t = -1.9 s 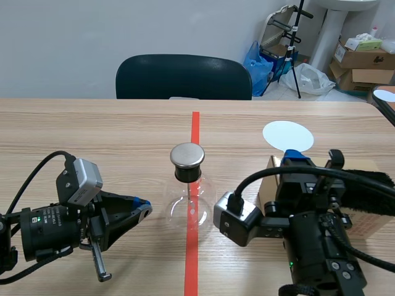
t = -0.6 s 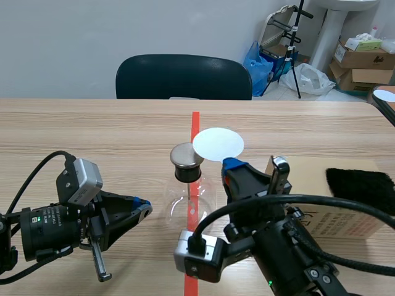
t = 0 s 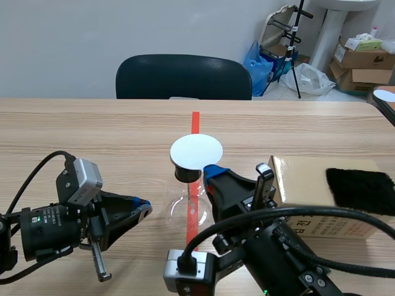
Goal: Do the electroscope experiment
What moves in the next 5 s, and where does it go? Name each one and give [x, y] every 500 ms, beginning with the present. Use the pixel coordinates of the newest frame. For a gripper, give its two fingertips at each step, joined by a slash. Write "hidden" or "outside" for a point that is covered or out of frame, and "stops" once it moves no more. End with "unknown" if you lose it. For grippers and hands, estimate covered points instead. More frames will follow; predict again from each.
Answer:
white plastic paddle: [202, 162] [202, 162] [242, 154] [281, 146] [292, 146] stops
robot's right gripper: [209, 178]/[209, 178] [209, 178]/[209, 178] [227, 171]/[227, 170] [280, 162]/[280, 161] [290, 161]/[290, 161] stops

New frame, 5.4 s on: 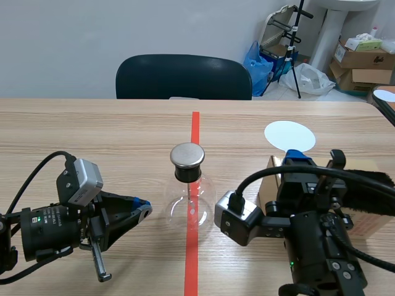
white plastic paddle: [292, 146] [299, 146] [308, 155] [316, 182] [312, 197] [307, 200] [305, 200] [307, 200] stops
robot's left gripper: [151, 209]/[151, 209] [151, 209]/[151, 209] [149, 214]/[149, 214] [104, 214]/[104, 214] [73, 236]/[74, 238] [62, 189]/[81, 287] [64, 194]/[82, 291] [62, 192]/[78, 289] [62, 192]/[78, 290] [63, 195]/[79, 291] [61, 190]/[78, 285]
robot's right gripper: [290, 161]/[290, 161] [291, 160]/[291, 159] [309, 171]/[310, 171] [319, 193]/[319, 193] [317, 212]/[317, 212] [309, 214]/[310, 214] [309, 220]/[309, 219] [316, 215]/[316, 215] [309, 225]/[316, 205] [307, 235]/[322, 192] [307, 235]/[322, 192]

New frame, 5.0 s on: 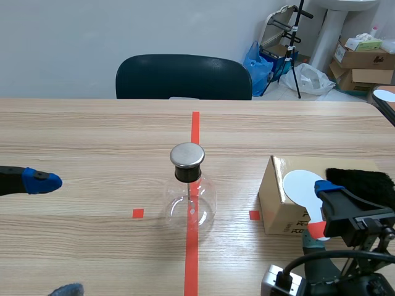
robot's left gripper: [61, 190]/[78, 285] [58, 184]/[78, 273] [58, 184]/[78, 273] [58, 184]/[78, 273] [58, 184]/[78, 273] [58, 184]/[78, 273] [58, 184]/[78, 273] [58, 184]/[78, 273] [58, 184]/[78, 273] [58, 183]/[78, 273] [58, 182]/[81, 268]
robot's right gripper: [307, 235]/[322, 192] [307, 235]/[321, 192] [307, 235]/[322, 192] [307, 235]/[322, 192] [307, 235]/[322, 192] [307, 235]/[322, 192] [307, 235]/[322, 192] [307, 235]/[322, 192] [307, 235]/[322, 192] [309, 235]/[323, 192] [322, 285]/[354, 232]

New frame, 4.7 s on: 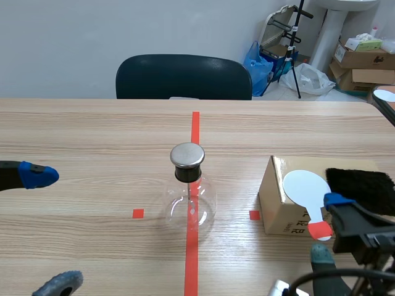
robot's left gripper: [58, 183]/[77, 272] [42, 170]/[84, 236] [19, 132]/[88, 173] [20, 135]/[88, 178] stops
robot's right gripper: [316, 249]/[331, 205] [317, 270]/[379, 213] [296, 203]/[381, 148] [272, 176]/[344, 129] [270, 167]/[341, 129] [284, 178]/[353, 146] stops

